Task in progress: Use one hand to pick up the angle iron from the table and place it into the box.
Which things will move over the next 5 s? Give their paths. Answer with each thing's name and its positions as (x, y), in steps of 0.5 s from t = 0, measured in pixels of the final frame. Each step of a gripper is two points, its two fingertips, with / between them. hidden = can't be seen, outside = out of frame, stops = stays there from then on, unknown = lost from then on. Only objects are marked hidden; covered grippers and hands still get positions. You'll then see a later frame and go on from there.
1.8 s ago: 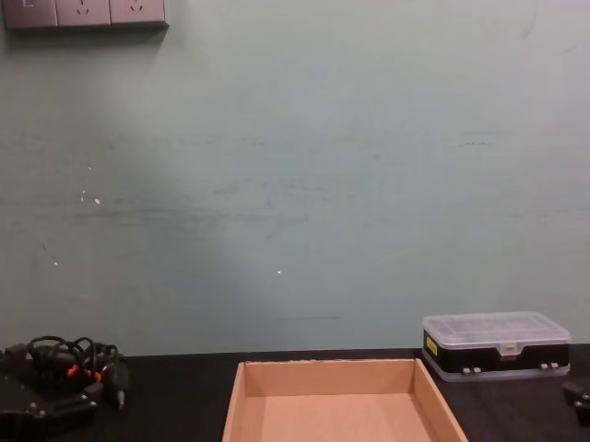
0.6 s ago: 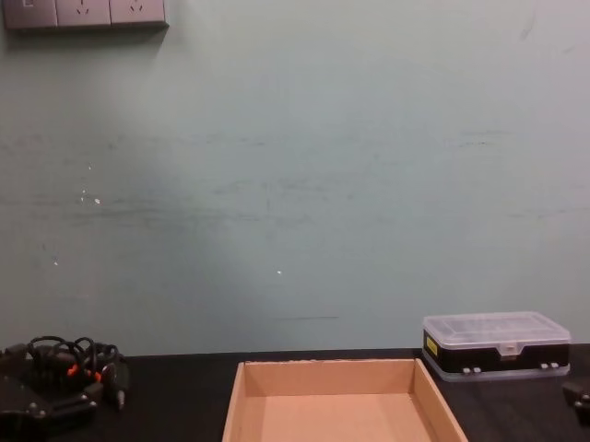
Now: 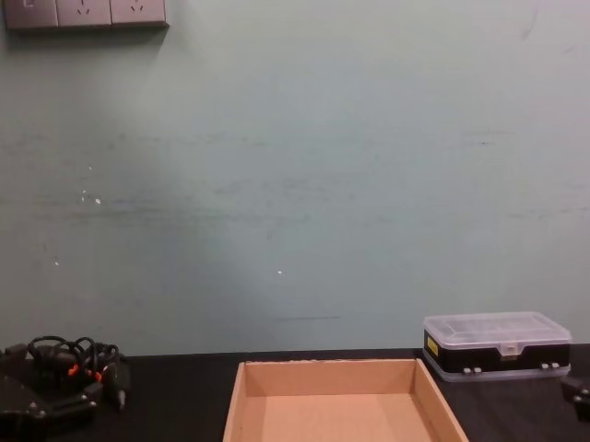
silver angle bracket: hidden hidden hidden hidden hidden hidden hidden hidden hidden (506, 389) (446, 372)
robot's right gripper: (570, 388)/outside outside outside outside outside outside outside outside outside (509, 407)/(545, 371) (401, 352)/(437, 327)

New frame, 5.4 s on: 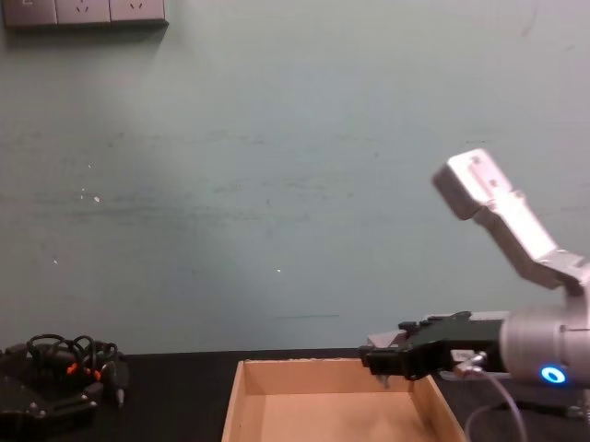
silver angle bracket: (386, 355) (373, 371) (374, 380) (381, 395) (389, 412) (392, 415) stops
robot's right gripper: (363, 358)/(399, 335) (350, 374)/(386, 351) (352, 383)/(388, 360) (353, 386)/(389, 363) (345, 391)/(398, 358) (353, 383)/(406, 350) (386, 403)/(440, 362) outside/(517, 437) outside outside outside

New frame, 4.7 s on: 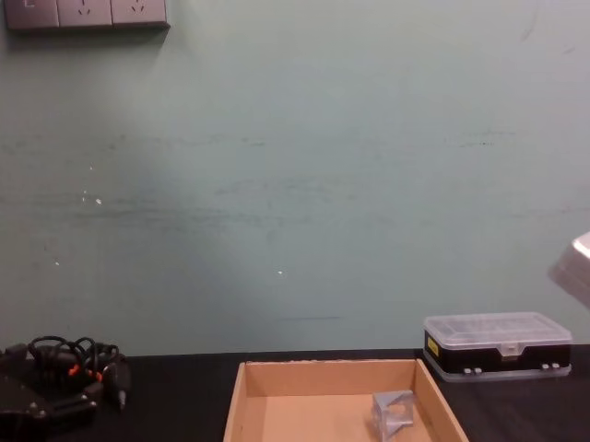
silver angle bracket: hidden hidden hidden hidden hidden hidden (382, 369) (359, 385) (337, 401) (333, 410) (334, 418)
robot's right gripper: outside outside outside outside outside (445, 408)/(454, 399) (377, 348)/(386, 342) (344, 363)/(353, 357) (330, 384)/(339, 379) (331, 393)/(340, 387) (320, 398)/(346, 381)

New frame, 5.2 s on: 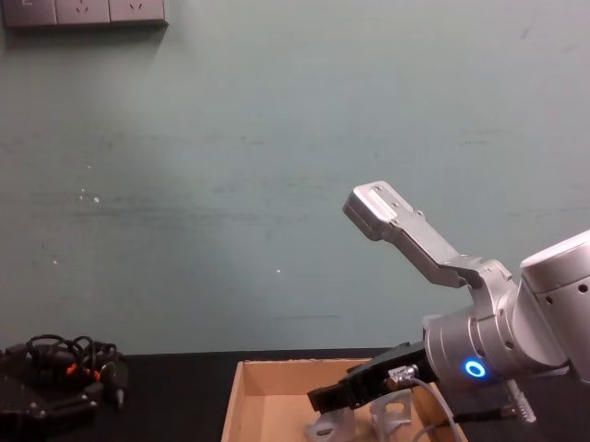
robot's right gripper: (315, 401)/(350, 378) (309, 404)/(361, 370) (326, 403)/(380, 365) (362, 435)/(418, 386) outside outside outside outside outside outside (357, 440)/(383, 417)

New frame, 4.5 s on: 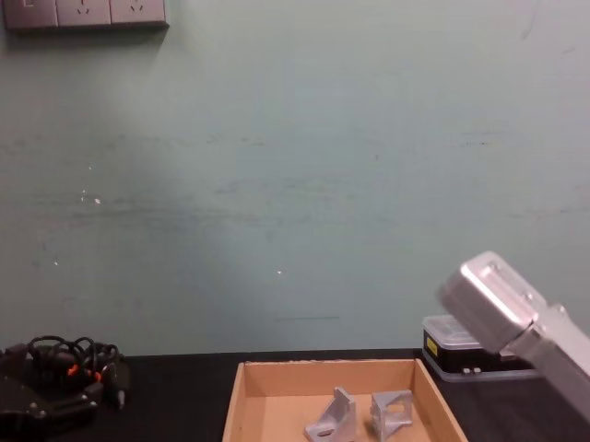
silver angle bracket: hidden hidden (391, 393) (386, 404) (382, 413) (381, 425) (383, 435) stops
robot's right gripper: outside (357, 440)/(383, 417) (367, 387)/(392, 369) (360, 403)/(386, 387) (358, 420)/(383, 404) (359, 422)/(383, 406) (348, 428)/(392, 400) (341, 430)/(396, 393) (359, 393)/(419, 356) (407, 353)/(473, 324) (487, 348)/(566, 328)

